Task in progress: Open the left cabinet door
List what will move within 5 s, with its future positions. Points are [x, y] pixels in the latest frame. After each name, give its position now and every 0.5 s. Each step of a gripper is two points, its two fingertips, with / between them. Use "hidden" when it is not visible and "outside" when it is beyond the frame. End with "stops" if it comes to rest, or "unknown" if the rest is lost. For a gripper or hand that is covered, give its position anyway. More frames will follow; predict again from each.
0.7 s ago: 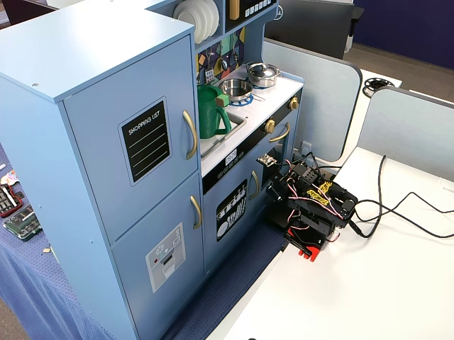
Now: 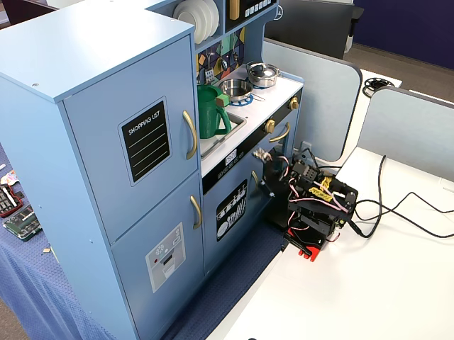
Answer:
blue cabinet door with shopping list: [142, 137] [142, 137] [142, 137] [147, 140] [157, 148] [162, 153] [164, 156] [167, 162] [169, 167] stops
gripper: [257, 192]/[257, 192] [221, 151]/[220, 158] [204, 137]/[203, 147] [197, 143]/[198, 155] [214, 160]/[221, 173] [247, 141]/[252, 149] [226, 146]/[226, 147] [238, 186]/[238, 187] [216, 164]/[216, 164] [254, 187]/[254, 187] [269, 200]/[269, 200]

